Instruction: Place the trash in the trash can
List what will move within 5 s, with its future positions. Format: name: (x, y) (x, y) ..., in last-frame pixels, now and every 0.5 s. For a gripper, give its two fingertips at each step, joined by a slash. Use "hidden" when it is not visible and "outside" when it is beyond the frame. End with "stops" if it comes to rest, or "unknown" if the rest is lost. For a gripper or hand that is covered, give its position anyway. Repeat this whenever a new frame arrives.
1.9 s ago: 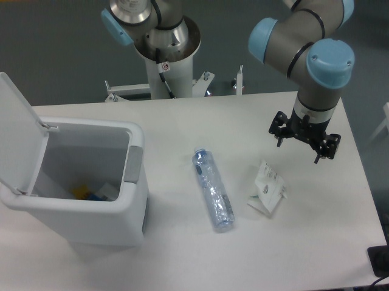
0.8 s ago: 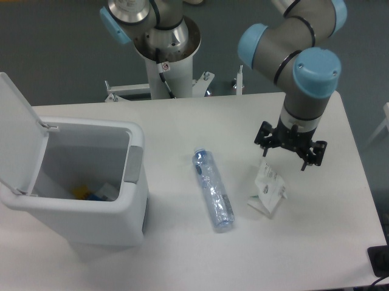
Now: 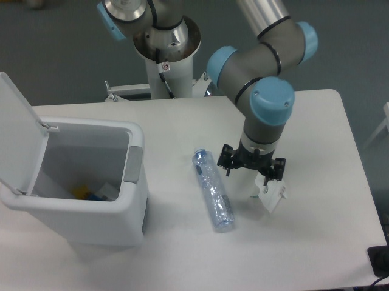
clear plastic bottle: (213, 190) (213, 190) (213, 190) (213, 190) (214, 190) (216, 191) (238, 195) (249, 202) (232, 199) (189, 183) (97, 176)
gripper: (266, 182)/(231, 173) (252, 189)/(218, 183) (246, 210)/(212, 209) (237, 212)/(204, 212) (231, 216)/(211, 217) (232, 216)/(215, 217) (256, 223)/(238, 225) (273, 228)/(251, 229) (273, 233)/(246, 230) (213, 200)/(183, 186) (102, 193)/(72, 173)

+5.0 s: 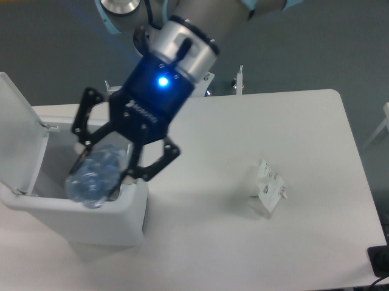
clear plastic bottle: (97, 176) (61, 181) (83, 191) stops
white plastic wrapper: (268, 189) (268, 189) (268, 189) (268, 189) (268, 189) (268, 189) (268, 189) (268, 190) (268, 193) (265, 199) (260, 206)
gripper: (102, 193)/(72, 173) (66, 202)/(36, 181) (83, 195)/(37, 161) (158, 199)/(109, 171) (245, 199)/(200, 185) (262, 194)/(222, 193) (273, 177)/(239, 185) (266, 179)/(235, 187) (254, 185)/(248, 186) (252, 186)/(252, 186) (256, 188)/(256, 188)

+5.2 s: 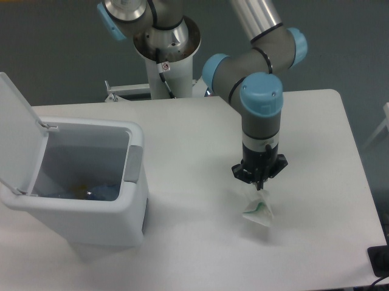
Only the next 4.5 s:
white plastic wrapper: (258, 208) (264, 216) (236, 213) (159, 182) (92, 165) (80, 172) (96, 188) (105, 197) stops
gripper: (258, 187)/(258, 187) (268, 192)/(268, 192) (240, 191)/(240, 191) (164, 144)/(164, 144) (101, 128)/(101, 128) (100, 141)/(82, 133) (156, 152)/(109, 134) (285, 174)/(246, 168) (325, 172)/(286, 173) (321, 160)/(287, 144)

